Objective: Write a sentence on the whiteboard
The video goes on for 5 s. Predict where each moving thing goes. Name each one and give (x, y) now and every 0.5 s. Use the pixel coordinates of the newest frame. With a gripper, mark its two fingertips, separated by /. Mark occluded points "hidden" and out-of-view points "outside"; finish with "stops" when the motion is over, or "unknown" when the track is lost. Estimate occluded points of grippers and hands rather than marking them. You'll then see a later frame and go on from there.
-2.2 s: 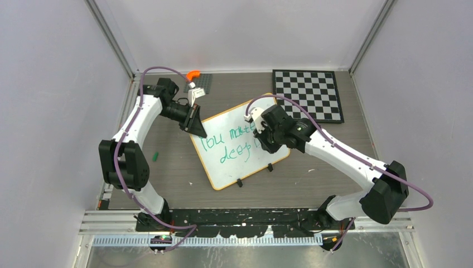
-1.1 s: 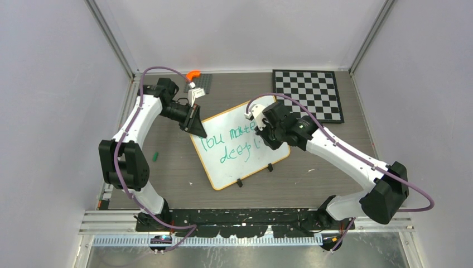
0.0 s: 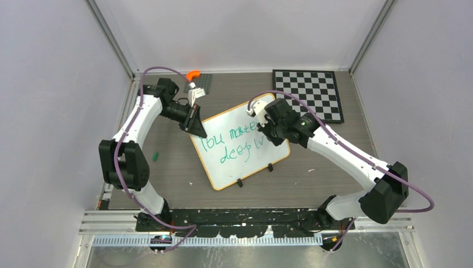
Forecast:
white marker pen: hidden hidden hidden hidden hidden hidden hidden (285, 129) (297, 119) stops
robot's left gripper: (206, 135)/(207, 136) (206, 135)/(207, 136) (206, 136)/(207, 136) (206, 136)/(207, 136) (207, 135)/(207, 136) (207, 135)/(207, 136) (203, 126)/(208, 129) (169, 102)/(180, 106) (139, 142)/(153, 142) (143, 158)/(156, 160) (149, 156)/(158, 158)
robot's right gripper: (270, 138)/(272, 136) (271, 144)/(273, 142) (270, 152)/(271, 151) (267, 150)/(268, 148) (278, 145)/(279, 144) (278, 148)/(280, 146) (271, 140)/(273, 139) (282, 129)/(284, 128) (294, 119)/(296, 119) stops

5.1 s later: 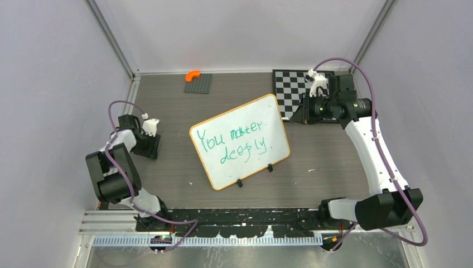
white marker pen: (296, 119) (294, 114) (288, 114) (277, 121) (272, 126) hidden hidden hidden hidden hidden (265, 122)
green marker cap: hidden hidden hidden (201, 116) hidden hidden hidden hidden hidden hidden (251, 122)
robot's left gripper: (149, 155)/(157, 157) (154, 156)/(155, 156) (163, 109)/(164, 109) (217, 130)/(217, 131) (241, 138)/(241, 140) (239, 139)/(239, 140) (243, 143)/(243, 144) (243, 143)/(243, 145) (249, 141)/(249, 142) (253, 140)/(253, 141) (249, 119)/(252, 135)
robot's right gripper: (292, 120)/(293, 120) (292, 115)/(294, 115) (285, 110)/(287, 110) (273, 125)/(274, 125) (267, 126)/(268, 127) (265, 140)/(266, 140) (264, 141)/(265, 141) (264, 142)/(265, 142) (264, 141)/(265, 141) (262, 141)/(263, 141) (265, 129)/(266, 130)

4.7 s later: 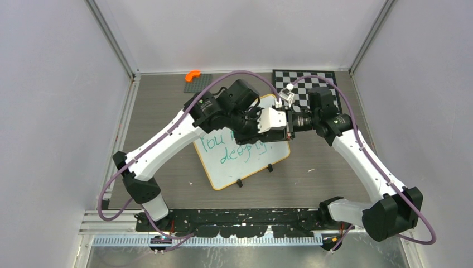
white marker pen: hidden (263, 121) (257, 117) (253, 118) (254, 120) (255, 121) (256, 123) (257, 124) (254, 133) (254, 141) (256, 144)
green marker cap: hidden (250, 121) (243, 117) (240, 119) (240, 120) (240, 121) (241, 123) (241, 125) (239, 133) (239, 140) (241, 143)
robot's left gripper: (255, 133)/(256, 142) (228, 103)/(234, 117) (232, 114)/(235, 118) (235, 114)/(235, 114) (236, 119)/(237, 120) (239, 124)/(240, 124) (241, 126)/(241, 126) (241, 128)/(241, 128) (236, 137)/(237, 137) (238, 144)/(238, 144) (239, 145)/(240, 146)
robot's right gripper: (262, 139)/(262, 140) (264, 120)/(264, 120) (257, 114)/(257, 115) (254, 121)/(254, 121) (254, 122)/(254, 122) (253, 122)/(253, 123) (253, 125)/(253, 125) (253, 126)/(253, 126) (272, 126)/(280, 117) (265, 143)/(271, 127) (256, 148)/(259, 137)

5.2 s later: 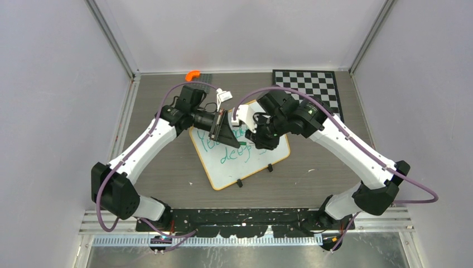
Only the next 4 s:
white marker pen: (256, 144) (265, 139) (293, 129) (317, 132) (323, 148) (327, 155) (324, 155) (321, 157) (321, 157)
green marker cap: (241, 143) (250, 134) (283, 117) (310, 118) (317, 136) (321, 144) (319, 144) stops
robot's left gripper: (239, 146)/(240, 146) (235, 139)/(239, 140) (208, 103)/(217, 107) (162, 109)/(177, 108) (160, 133)/(177, 133) (161, 135)/(177, 135) (161, 135)/(177, 136) (152, 126)/(171, 125) unknown
robot's right gripper: (257, 147)/(258, 142) (261, 142)/(261, 141) (293, 122)/(293, 121) (323, 138)/(324, 137) (327, 156)/(327, 155) (326, 155)/(327, 155) (323, 155)/(331, 154) (327, 122)/(345, 122) unknown

